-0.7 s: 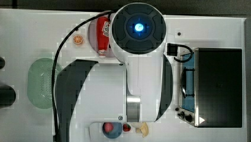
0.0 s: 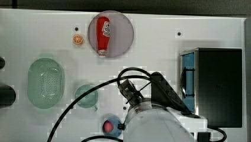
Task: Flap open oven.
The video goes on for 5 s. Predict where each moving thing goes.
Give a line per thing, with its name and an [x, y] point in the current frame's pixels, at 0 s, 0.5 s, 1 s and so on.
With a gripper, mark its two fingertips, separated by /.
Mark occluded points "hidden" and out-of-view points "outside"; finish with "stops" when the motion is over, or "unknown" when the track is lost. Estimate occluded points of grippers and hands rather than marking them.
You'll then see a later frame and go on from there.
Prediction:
blue oven door with black handle: [188, 82] [188, 82] [188, 82] [188, 82] [188, 82] [188, 82] [188, 82] [188, 82] [188, 82] [176, 82] [168, 81]
gripper: [150, 114]/[132, 90] [142, 104]/[136, 96] [156, 104]/[150, 97] [183, 96]/[176, 92] [203, 93]/[196, 91] [199, 87]/[192, 87] [196, 87]/[190, 86] [195, 87]/[189, 86] [188, 85]/[182, 85] [169, 81]/[163, 82] [156, 82]/[151, 83]

